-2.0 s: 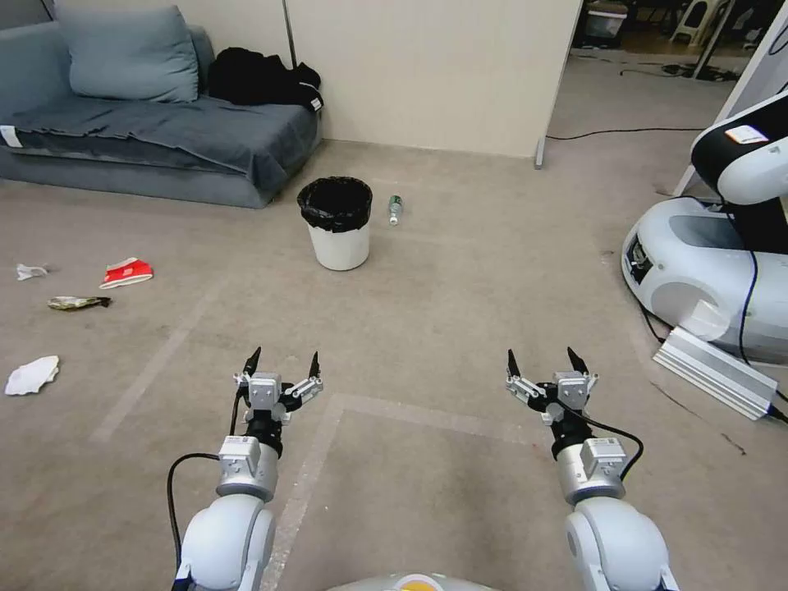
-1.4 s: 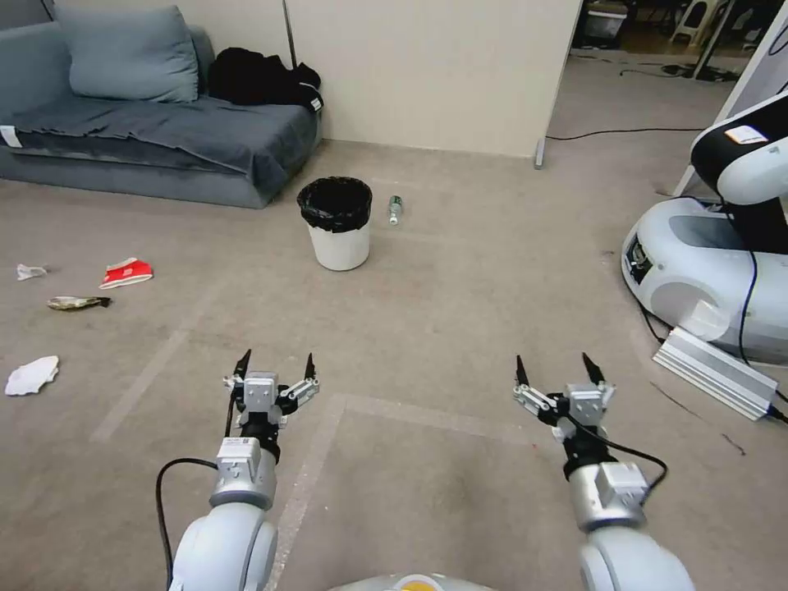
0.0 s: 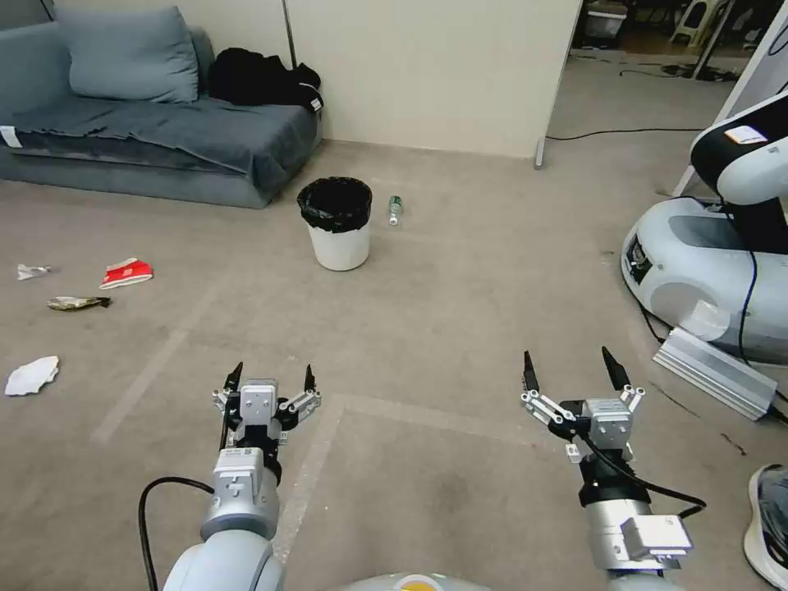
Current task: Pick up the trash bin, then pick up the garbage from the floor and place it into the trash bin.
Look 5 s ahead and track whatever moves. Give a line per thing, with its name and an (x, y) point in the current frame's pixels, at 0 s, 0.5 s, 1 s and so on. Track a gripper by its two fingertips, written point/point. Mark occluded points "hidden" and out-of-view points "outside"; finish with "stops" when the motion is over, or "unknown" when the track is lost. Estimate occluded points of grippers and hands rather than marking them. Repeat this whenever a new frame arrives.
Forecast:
white trash bin with black liner: (336, 223) (334, 228) (331, 243) (327, 259) (321, 281) (309, 329) (287, 395) (275, 460) stops
clear plastic bottle with green label: (395, 209) (394, 213) (395, 224) (395, 236) (394, 254) (393, 289) (392, 334) (393, 374) stops
robot's left gripper: (241, 366)/(308, 366) (237, 367)/(303, 366) (237, 366)/(303, 366) (234, 364)/(301, 364) (233, 364)/(300, 364) (232, 364)/(300, 363) (233, 364)/(300, 363) (231, 365)/(298, 364) (222, 366)/(291, 363) (187, 394)/(258, 383) (174, 434)/(243, 422)

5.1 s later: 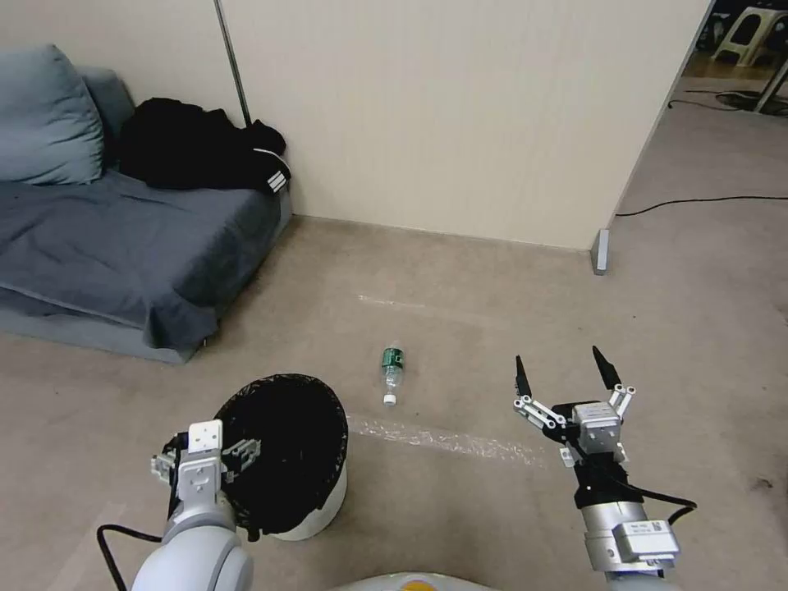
white trash bin with black liner: (275, 456) (275, 456) (274, 456) (276, 456) (284, 458) (291, 454) (300, 431) (298, 420) (289, 424) (294, 423) (297, 423)
clear plastic bottle with green label: (393, 371) (393, 371) (393, 371) (393, 371) (394, 371) (394, 372) (393, 371) (393, 371) (393, 371) (404, 371) (432, 373)
robot's left gripper: (175, 441)/(243, 428) (177, 456)/(242, 439) (195, 461)/(255, 444) (210, 457)/(245, 446) (223, 454)/(236, 450) (230, 454)/(241, 451) (236, 411)/(237, 411) (229, 405)/(230, 405) (215, 408)/(216, 408) (220, 405)/(221, 405) (225, 407)/(226, 407)
robot's right gripper: (593, 350)/(519, 359) (597, 351)/(522, 359) (595, 351)/(521, 361) (593, 352)/(519, 362) (593, 352)/(519, 363) (605, 351)/(529, 358) (611, 347)/(532, 353) (605, 343)/(527, 351) (597, 340)/(518, 349) stops

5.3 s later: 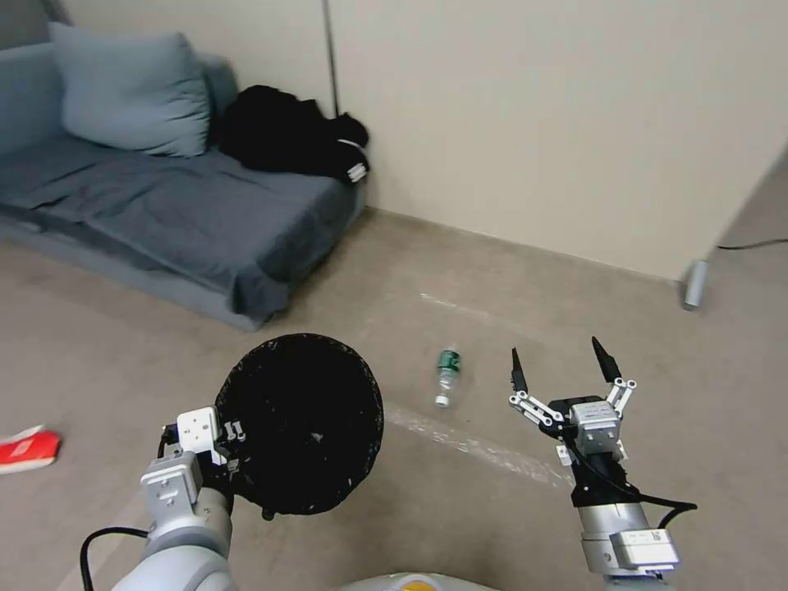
white trash bin with black liner: (299, 424) (299, 424) (306, 423) (310, 431) stops
clear plastic bottle with green label: (448, 374) (471, 378) (475, 378) (475, 378) (475, 378) (475, 378) (475, 378) (475, 378) (475, 378) (478, 378) (483, 378)
robot's left gripper: (225, 407)/(226, 407) (226, 407)/(227, 407) (233, 405)/(234, 405) (241, 414)/(242, 414) (237, 421)/(238, 421) stops
robot's right gripper: (592, 342)/(515, 353) (592, 342)/(515, 353) (601, 337)/(527, 342) (563, 299)/(507, 295) (491, 317)/(448, 311) (469, 357)/(430, 354) (479, 351)/(440, 350) (492, 353)/(454, 352) (492, 355)/(455, 354) (503, 367)/(467, 367) (492, 367)/(474, 366)

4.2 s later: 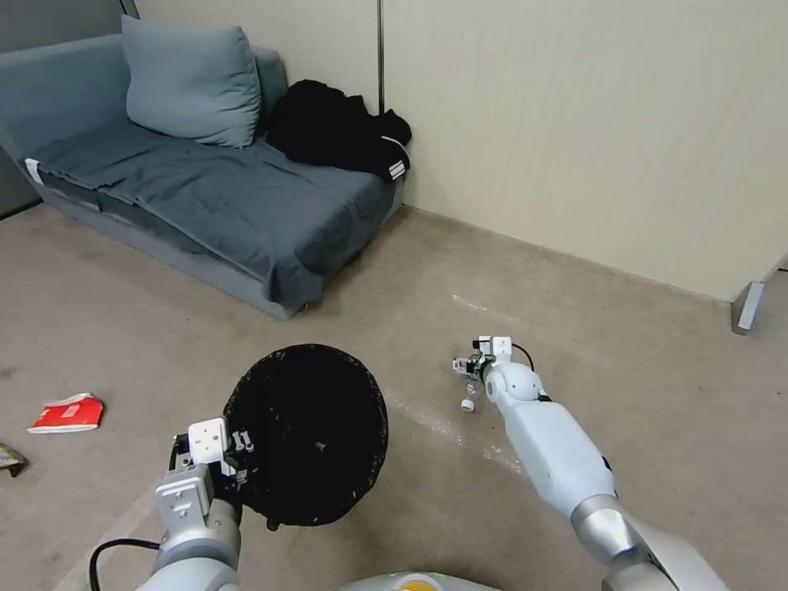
white trash bin with black liner: (304, 435) (306, 435) (309, 435) (313, 436) (317, 438) (325, 441) (327, 442) (327, 443) (327, 444) (329, 443) (322, 445)
clear plastic bottle with green label: (475, 378) (480, 378) (479, 366) (456, 307) (432, 247) (365, 292) (325, 381) (321, 414) (326, 440) (332, 462) (324, 470)
robot's left gripper: (232, 416)/(233, 416) (234, 416)/(235, 416) (235, 416)/(236, 416) (238, 417)/(239, 417) (245, 417)/(246, 417) (255, 419)/(256, 419) (256, 420)/(257, 420) (258, 421)/(259, 421) stops
robot's right gripper: (494, 360)/(457, 359) (499, 368)/(470, 367) (489, 367)/(479, 366) (489, 342)/(483, 342) (445, 232)/(437, 232) (351, 306)/(342, 313) (322, 374)/(313, 382) (316, 395)/(308, 404) (346, 398)/(309, 442) (358, 367)/(311, 427) (445, 281)/(382, 326)

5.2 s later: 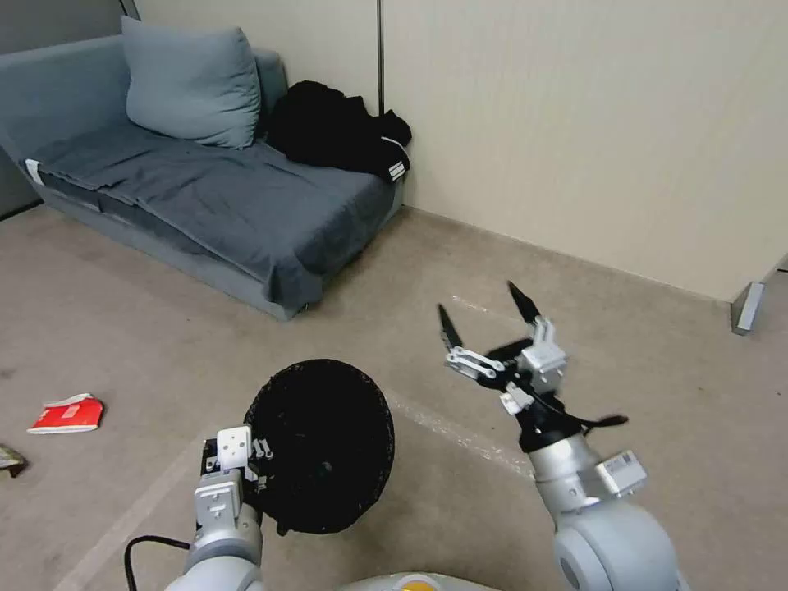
white trash bin with black liner: (319, 446) (318, 436) (318, 429) (319, 431) stops
clear plastic bottle with green label: (320, 473) (322, 460) (324, 451) (325, 454) stops
robot's left gripper: (250, 423)/(251, 422) (245, 407)/(246, 407) (247, 407)/(248, 407) (250, 409)/(251, 409) stops
robot's right gripper: (509, 286)/(441, 308) (534, 346)/(468, 354) (522, 346)/(457, 358) (517, 343)/(452, 354) (515, 343)/(450, 354) (510, 344)/(446, 358) stops

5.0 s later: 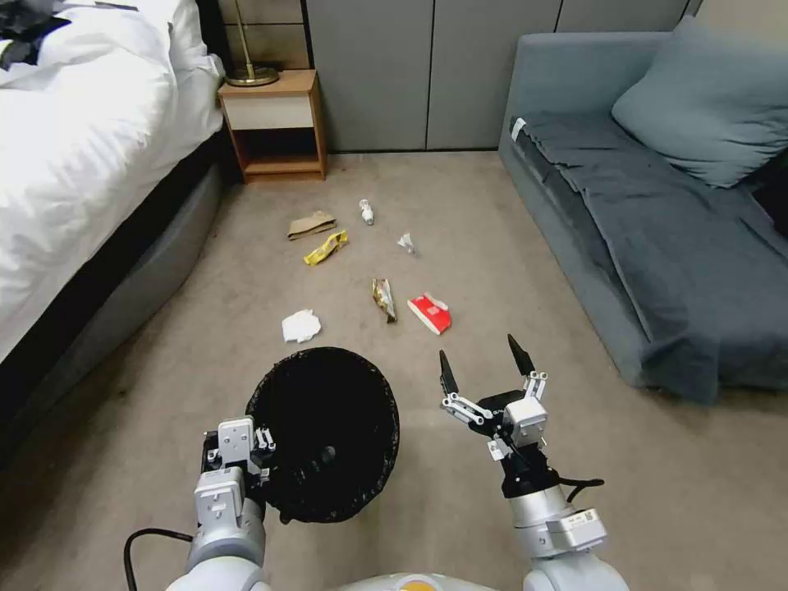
robot's right gripper: (508, 339)/(443, 355) (509, 339)/(444, 355) (509, 338)/(443, 355) (507, 338)/(441, 355) (506, 336)/(440, 354) (529, 290)/(462, 307) (526, 286)/(466, 294) (476, 332)/(430, 341) (451, 393)/(414, 414) (465, 403)/(432, 424) (472, 419)/(442, 437)

